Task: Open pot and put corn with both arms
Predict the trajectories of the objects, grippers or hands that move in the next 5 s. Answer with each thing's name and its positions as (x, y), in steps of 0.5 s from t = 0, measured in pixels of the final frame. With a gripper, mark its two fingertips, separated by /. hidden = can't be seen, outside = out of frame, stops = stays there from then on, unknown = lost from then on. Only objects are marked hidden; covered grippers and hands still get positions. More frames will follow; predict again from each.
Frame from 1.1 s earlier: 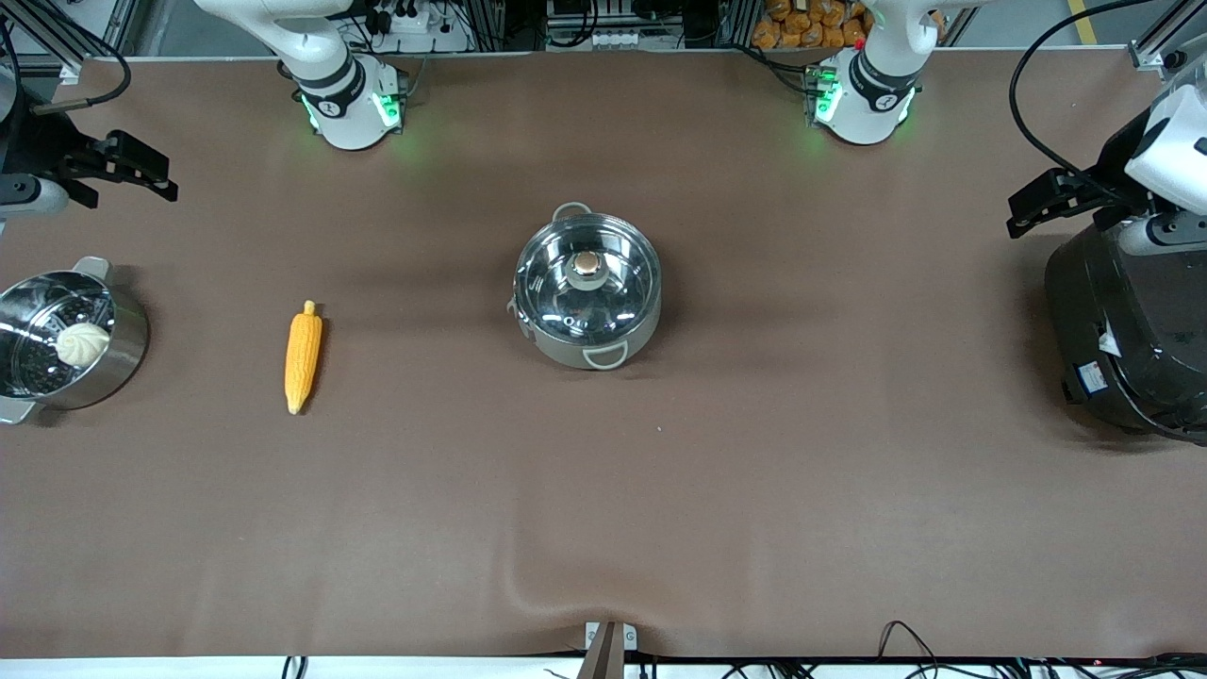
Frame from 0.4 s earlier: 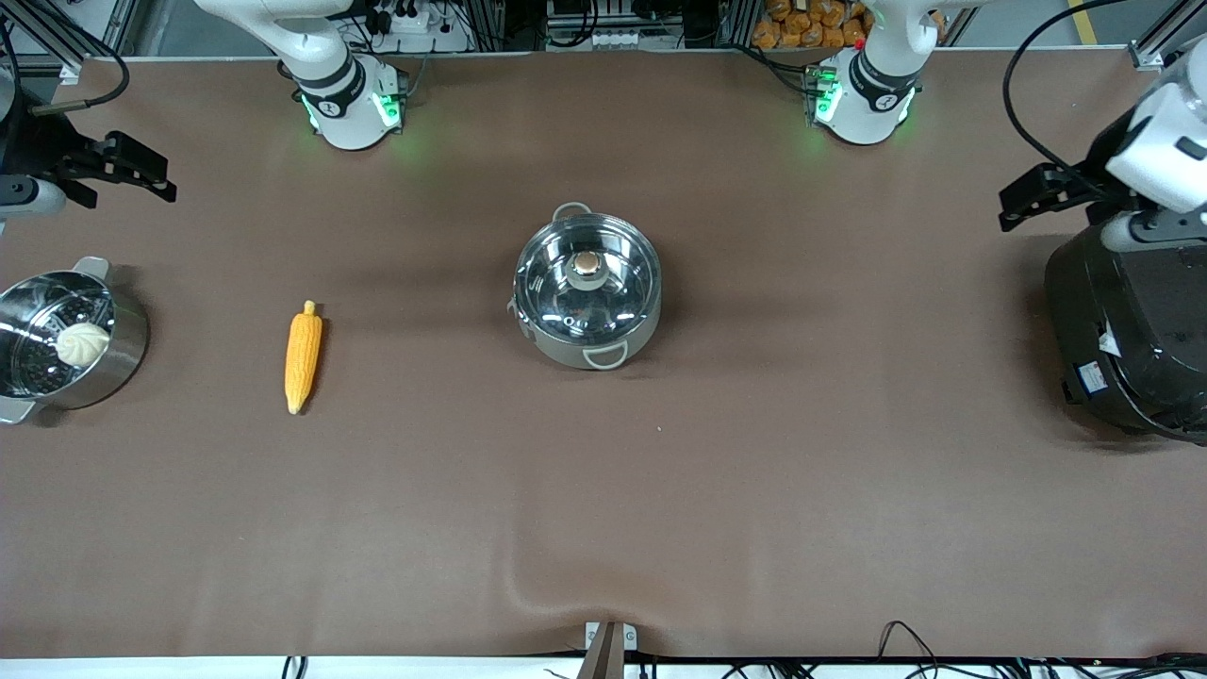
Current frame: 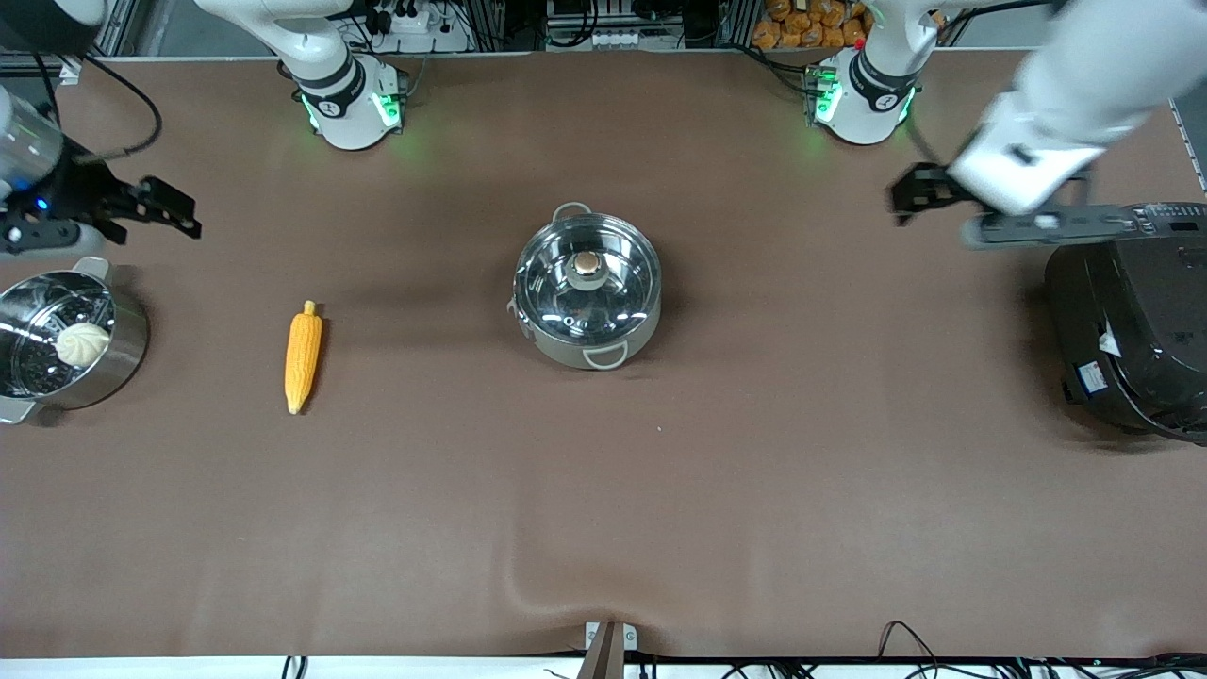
yellow corn cob: (302, 356) (302, 356) (302, 356) (302, 356) (302, 356) (302, 356) (301, 356) (291, 354) (281, 352) (309, 334) (384, 295)
glass pot lid with knob: (586, 277) (586, 277) (586, 277) (586, 277) (586, 277) (586, 277) (587, 277) (587, 277) (588, 277) (638, 288) (748, 311)
robot's left gripper: (899, 220)/(977, 215) (726, 238)/(794, 221) (607, 254)/(665, 229) (574, 268)/(625, 240) (572, 277)/(619, 249) (569, 280)/(616, 252) (572, 279)/(614, 254) (577, 279)/(603, 263) (578, 280)/(601, 265) (630, 286)/(655, 268) (786, 331)/(814, 313)
robot's right gripper: (130, 240)/(198, 235) (192, 310)/(252, 306) (248, 334)/(301, 328) (262, 356)/(311, 348) (271, 366)/(319, 359) (269, 367)/(317, 360) (285, 367)/(314, 363) (293, 366)/(311, 364) (276, 361)/(295, 358) (263, 352)/(284, 349) (332, 319)/(354, 318)

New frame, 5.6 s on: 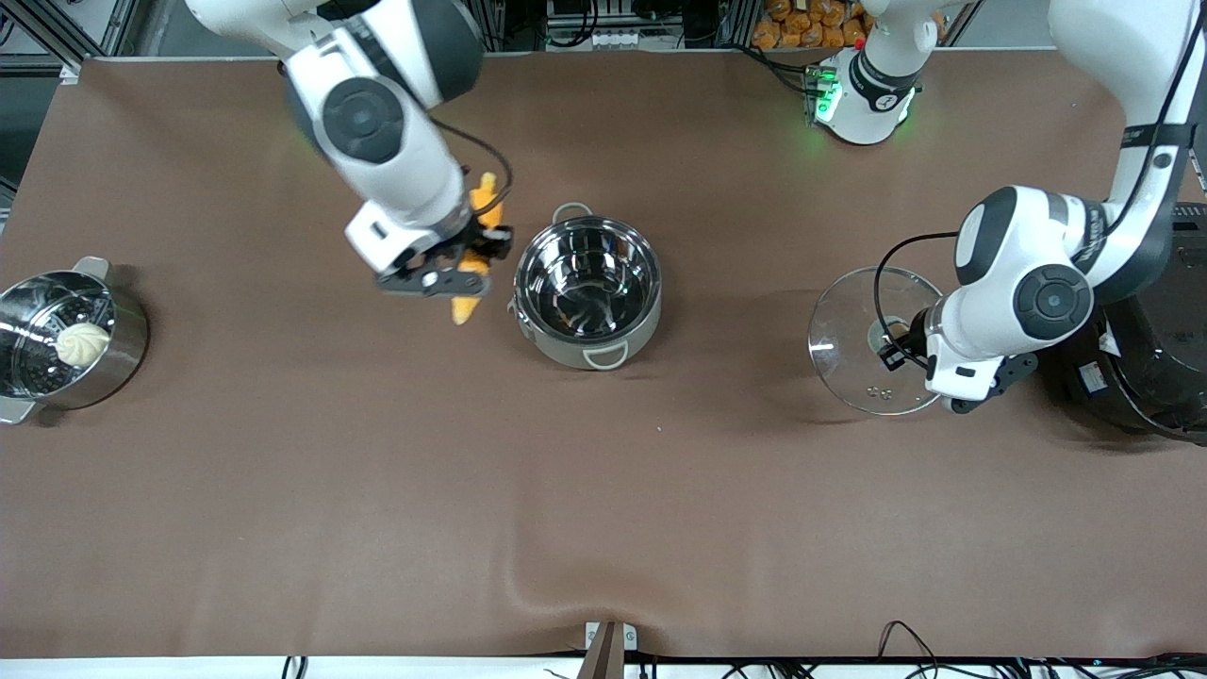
yellow corn cob: (475, 249) (525, 261) (574, 272) (586, 279) (597, 285) stops
robot's left gripper: (888, 354)/(912, 338) (872, 349)/(892, 335) (872, 349)/(895, 333) (919, 372)/(965, 345) (996, 341)/(1064, 323) (1030, 322)/(1104, 305) (1017, 307)/(1089, 292) (1019, 282)/(1092, 270) (1010, 255)/(1085, 245) (1010, 246)/(1089, 238) (1020, 244)/(1100, 235)
robot's right gripper: (466, 258)/(489, 259) (536, 249)/(558, 250) (561, 272)/(582, 273) (581, 284)/(600, 286) (569, 283)/(612, 288) (522, 295)/(578, 308) (305, 267)/(371, 274) (134, 254)/(206, 254) (63, 250)/(139, 248) (60, 248)/(139, 244) (71, 245)/(146, 243)

